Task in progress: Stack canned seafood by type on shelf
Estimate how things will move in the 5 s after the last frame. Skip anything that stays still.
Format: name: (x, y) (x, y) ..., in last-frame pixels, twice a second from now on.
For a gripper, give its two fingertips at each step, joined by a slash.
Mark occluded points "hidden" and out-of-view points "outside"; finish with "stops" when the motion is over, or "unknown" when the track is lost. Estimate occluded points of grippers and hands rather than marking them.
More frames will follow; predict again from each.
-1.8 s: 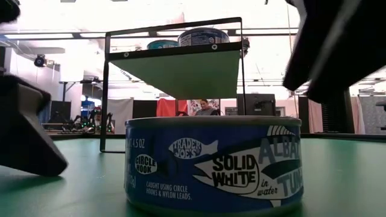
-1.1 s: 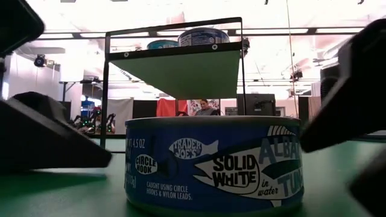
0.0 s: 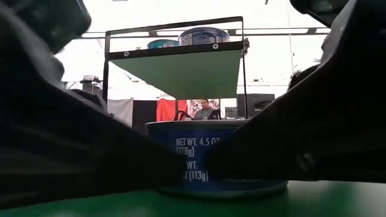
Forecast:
blue albacore tuna can: (217, 159) hidden hidden (212, 4) (206, 8) (202, 13) (203, 17) stops
left gripper: (187, 172)/(163, 159) outside outside outside outside outside (182, 10)/(175, 15) (183, 9)/(177, 15) (187, 9)/(178, 16) (190, 8)/(180, 14) (183, 9)/(174, 15)
right gripper: (204, 164)/(232, 151) outside outside (232, 6)/(235, 10) (228, 3)/(232, 14) (214, 9)/(227, 19) (207, 12)/(227, 22) (209, 12)/(228, 21) (211, 13)/(228, 21) (210, 13)/(228, 22) (205, 14)/(227, 24)

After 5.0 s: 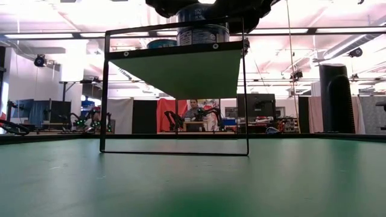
blue albacore tuna can: (202, 17) (202, 17) (203, 18) (207, 18) (207, 19) (209, 18) (213, 22) (217, 27) (224, 33) (231, 37) (232, 37)
blue tuna can: (203, 38) (203, 38) (204, 38) (208, 38) (208, 38) (209, 38) (214, 42) (218, 45) (225, 50) (230, 52) (231, 52)
teal seafood can: (164, 49) (164, 49) (164, 49) (164, 49) (164, 49) (164, 49) (169, 51) (174, 53) (182, 56) (186, 57) (186, 57)
black metal shelf: (175, 86) (175, 86) (175, 86) (175, 86) (175, 86) (175, 86) (182, 88) (188, 90) (197, 92) (205, 93) (206, 93)
left gripper: (183, 9)/(174, 15) (173, 23)/(170, 17) (171, 30)/(174, 23) (171, 32)/(178, 24) (171, 32)/(178, 24) outside outside outside (137, 80)/(134, 77) (120, 73)/(117, 69) (104, 83)/(100, 80)
right gripper: (205, 14)/(227, 24) (204, 15)/(227, 25) (206, 16)/(228, 26) (217, 20)/(235, 33) (249, 32)/(243, 52) (291, 28)/(287, 48) outside outside outside outside outside

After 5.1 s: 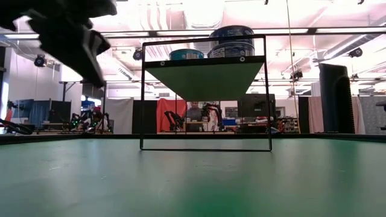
green and white tuna can: hidden hidden (364, 153) (303, 156) (230, 157) (156, 158) (183, 157) (212, 121) (232, 141) (255, 158) (284, 158)
left gripper: (101, 86)/(98, 83) (62, 113)/(62, 109) (53, 155)/(63, 147) (21, 166)/(54, 156) (60, 173)/(84, 156) (98, 180)/(115, 156) (164, 190)/(142, 160) (228, 180)/(172, 148) (220, 169)/(180, 148) (227, 166)/(192, 150) (284, 188)/(215, 157)
right gripper: outside outside outside outside outside (198, 187)/(215, 163) (220, 197)/(232, 169) (249, 186)/(250, 163) (317, 185)/(314, 166) (372, 185)/(366, 169) (378, 190)/(368, 171)

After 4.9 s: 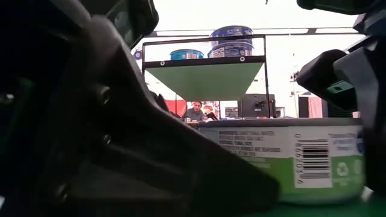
green and white tuna can: (280, 162) (297, 141) (293, 159) (227, 93) (161, 27) (138, 6) (144, 17) (158, 29) (168, 36) (171, 44) (175, 47)
left gripper: (277, 193)/(211, 160) (312, 168)/(232, 148) (332, 181)/(247, 157) (252, 108)/(193, 94) (172, 35)/(139, 32) (138, 3)/(121, 14) (142, 13)/(128, 25) (158, 25)/(141, 35) (168, 34)/(151, 43) (171, 43)/(156, 50) (167, 47)/(156, 48)
right gripper: (377, 190)/(366, 172) (384, 190)/(374, 169) (381, 188)/(372, 169) (308, 120)/(306, 108) (234, 51)/(239, 47) outside outside outside outside (176, 33)/(180, 36) (169, 33)/(173, 35)

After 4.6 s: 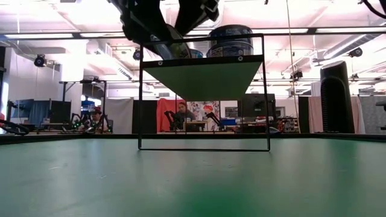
blue albacore tuna can: (230, 36) (229, 35) (228, 33) (231, 32) (234, 32) (234, 32) (225, 32) (220, 33) stops
blue tuna can: (230, 52) (229, 51) (228, 49) (231, 49) (234, 49) (234, 49) (226, 49) (220, 49) stops
green and white tuna can: (172, 45) (176, 47) (180, 50) (184, 52) (186, 52) (186, 52) (179, 53) (174, 53) stops
left gripper: (171, 45)/(157, 52) (165, 48)/(156, 47) (160, 51)/(154, 41) (153, 50)/(149, 40) (117, 50)/(113, 43) (64, 64)/(41, 50) (25, 84)/(4, 70) outside outside outside outside
right gripper: (176, 33)/(180, 36) (168, 32)/(172, 34) (159, 32)/(164, 32) (160, 28)/(165, 29) (206, 23)/(210, 23) (233, 21)/(239, 21) (223, 23)/(230, 23) outside outside outside outside

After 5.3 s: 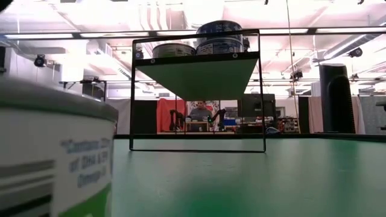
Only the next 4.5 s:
green and white tuna can: (37, 162) (62, 165) (87, 168) (92, 168) (124, 168) (138, 165) (141, 166) (144, 167) hidden hidden
left gripper: outside outside outside outside (9, 196)/(37, 163) (92, 196)/(87, 160) (124, 203)/(108, 163) (150, 208)/(124, 166) outside outside
right gripper: outside outside outside (323, 102)/(309, 90) (259, 163)/(246, 153) (235, 187)/(227, 175) (240, 189)/(232, 175) (244, 190)/(236, 176) outside outside

